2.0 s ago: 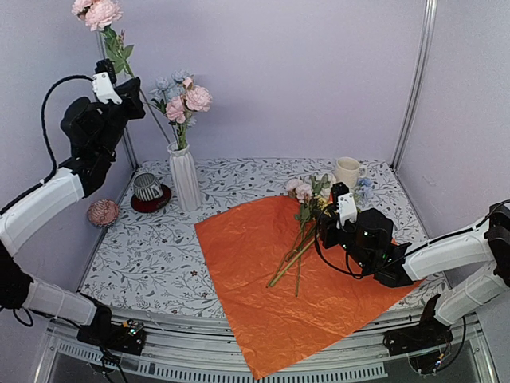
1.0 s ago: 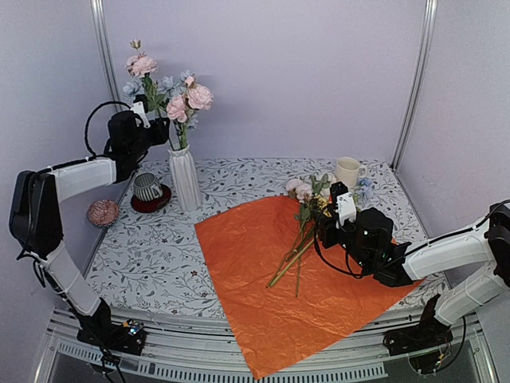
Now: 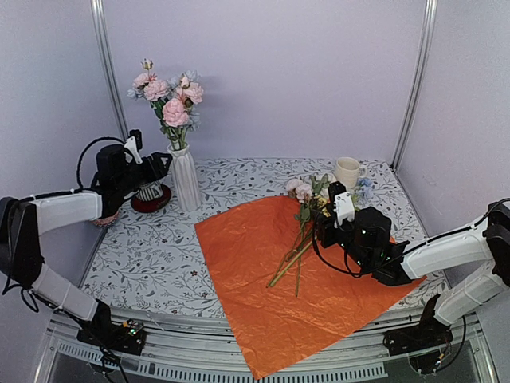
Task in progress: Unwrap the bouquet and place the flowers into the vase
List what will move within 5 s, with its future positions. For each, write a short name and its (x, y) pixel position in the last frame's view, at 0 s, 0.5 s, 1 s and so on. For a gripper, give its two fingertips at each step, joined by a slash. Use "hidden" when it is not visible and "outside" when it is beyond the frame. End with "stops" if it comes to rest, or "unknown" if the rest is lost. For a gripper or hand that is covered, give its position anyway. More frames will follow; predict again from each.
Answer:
robot's left gripper: (156, 162)/(171, 157) (150, 164)/(164, 159) (165, 166)/(179, 162) (166, 177)/(182, 180) (161, 173)/(177, 177) stops
robot's right gripper: (311, 211)/(326, 206) (310, 213)/(325, 207) (307, 213)/(322, 207) (303, 212)/(313, 213) (311, 236)/(321, 241) (308, 233)/(316, 239) (309, 234)/(315, 240) (310, 240)/(315, 246) (311, 241)/(316, 246) (311, 242)/(312, 243) (316, 237)/(317, 238)

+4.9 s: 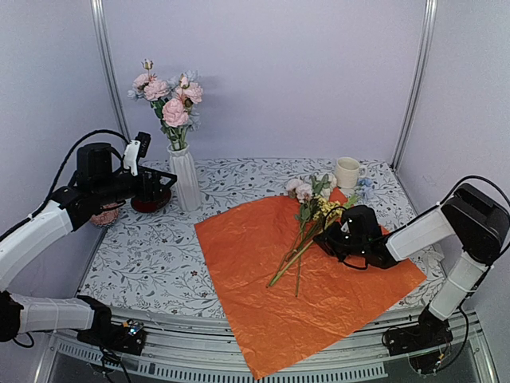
robot's right gripper: (315, 238)/(315, 238) (321, 231)/(321, 231) (326, 223)/(326, 223) (324, 218)/(328, 222) (314, 237)/(320, 243) (315, 240)/(320, 248) (311, 238)/(316, 245) (309, 238)/(313, 244) (310, 238)/(312, 243) (308, 238)/(310, 242) (308, 239)/(308, 240)

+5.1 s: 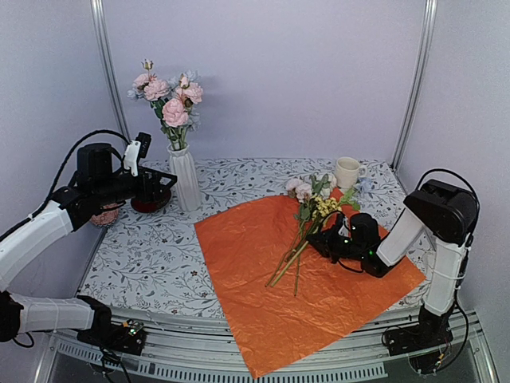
long-stemmed blue flower: (328, 219) (336, 196) (333, 166) (307, 147) (286, 149) (274, 151) (263, 154) (246, 151) (219, 139) (170, 110) (113, 75)
robot's left gripper: (161, 175)/(177, 179) (161, 175)/(177, 179) (169, 177)/(184, 182) (210, 184)/(225, 192) (227, 183)/(239, 196) (242, 177)/(250, 188) (254, 187)/(257, 194) (260, 193)/(260, 193) (241, 182)/(241, 183) (168, 146)/(169, 147) (122, 101)/(122, 100)
robot's right gripper: (308, 237)/(308, 238) (316, 223)/(316, 224) (311, 211)/(312, 211) (285, 229)/(286, 228) (272, 244)/(273, 243) (257, 253)/(257, 252) (256, 252)/(256, 251) (255, 252)/(257, 249) (276, 234)/(293, 222) (325, 193)/(352, 193) (330, 206)/(358, 205)

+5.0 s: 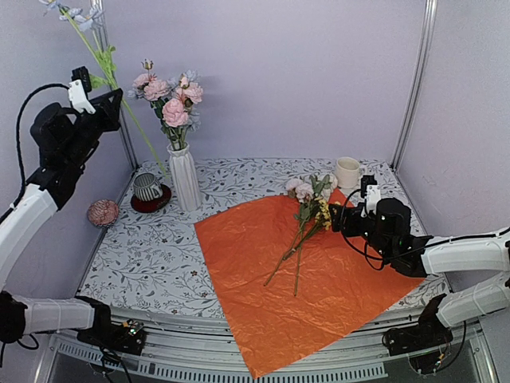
pink peony stem: (161, 104) (161, 104) (165, 103) (186, 97) (248, 171) (161, 258) (183, 246) stops
long-stemmed blue flower: (108, 72) (106, 57) (111, 58) (117, 76) (143, 104) (157, 117) (151, 122) (174, 115) (241, 161) (285, 214) (288, 226)
white ribbed vase: (185, 178) (185, 178) (186, 177) (193, 172) (204, 181) (194, 194) (203, 183) (207, 184) stops
bunch of pink and blue flowers: (175, 108) (175, 108) (179, 107) (201, 102) (243, 179) (150, 247) (169, 239) stops
robot's left gripper: (119, 92)/(120, 92) (116, 64)/(116, 64) (132, 79)/(132, 79) (144, 99)/(144, 99) (162, 123)/(162, 123) (163, 137)/(163, 137) (163, 146)/(163, 146) (155, 129)/(155, 129) (258, 184)/(258, 184) (270, 216)/(290, 215) (185, 182)/(211, 181)
robot's right gripper: (330, 205)/(358, 205) (328, 207)/(356, 205) (327, 208)/(355, 206) (326, 207)/(354, 205) (324, 209)/(352, 206) (318, 211)/(345, 207) (317, 212)/(344, 207) (317, 212)/(343, 207) (317, 212)/(344, 207) (319, 209)/(346, 204) (319, 208)/(346, 203)

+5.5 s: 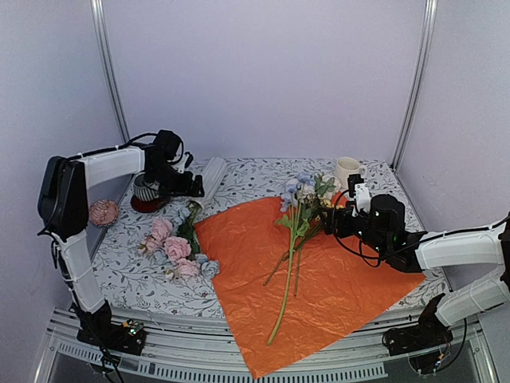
pink peony stem: (184, 247) (184, 247) (184, 247) (172, 259) (149, 251) (146, 262) (141, 273) (136, 280) (137, 287) (146, 301) (150, 296)
white ribbed vase: (208, 184) (208, 183) (209, 183) (198, 186) (205, 192) (222, 195) (231, 204) (233, 213) (231, 220) (233, 235) (240, 237)
bunch of pink and blue flowers: (171, 241) (171, 241) (171, 241) (161, 247) (142, 234) (142, 240) (141, 249) (137, 255) (139, 262) (148, 279) (155, 275)
robot's left gripper: (178, 195)/(203, 195) (187, 194)/(210, 196) (189, 200)/(208, 203) (180, 202)/(200, 204) (178, 197)/(199, 200) (197, 207)/(218, 212) (200, 211)/(222, 216) (202, 222)/(223, 228) (201, 223)/(221, 230) (209, 187)/(231, 193) (151, 115)/(173, 111)
robot's right gripper: (319, 209)/(346, 203) (319, 209)/(346, 203) (319, 209)/(346, 203) (296, 223)/(322, 206) (271, 233)/(289, 195) (237, 225)/(247, 184) (229, 230)/(233, 191) (227, 230)/(229, 199) (226, 232)/(229, 201) (242, 258)/(239, 229) (244, 261)/(242, 231)

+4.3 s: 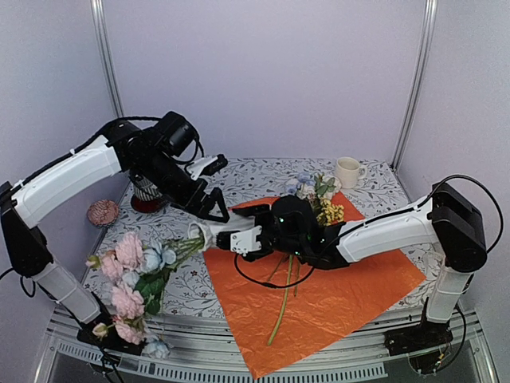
pink peony stem: (142, 294) (154, 312) (144, 270) (163, 196) (188, 123) (198, 75) (179, 74) (179, 68) (204, 61) (258, 67) (292, 97)
white ribbed vase: (230, 228) (237, 245) (246, 224) (256, 206) (261, 192) (259, 186) (245, 194) (241, 197) (243, 199) (244, 202) (242, 220)
bunch of pink and blue flowers: (143, 271) (155, 292) (153, 248) (177, 182) (203, 121) (213, 82) (196, 81) (194, 79) (214, 78) (252, 80) (269, 102)
robot's left gripper: (204, 213)/(228, 221) (196, 141)/(217, 143) (98, 107)/(123, 100) (72, 109)/(98, 103) (118, 157)/(132, 157) (190, 179)/(198, 192) (217, 173)/(228, 186) (234, 169)/(243, 186) (239, 169)/(246, 184) (240, 171)/(246, 187) (239, 192)/(247, 206)
robot's right gripper: (233, 242)/(233, 211) (242, 259)/(239, 230) (249, 245)/(252, 213) (269, 203)/(284, 180) (261, 184)/(277, 170) (252, 193)/(265, 182) (240, 202)/(245, 184) (238, 209)/(241, 189) (240, 210)/(241, 190) (242, 213)/(243, 192) (243, 209)/(247, 183)

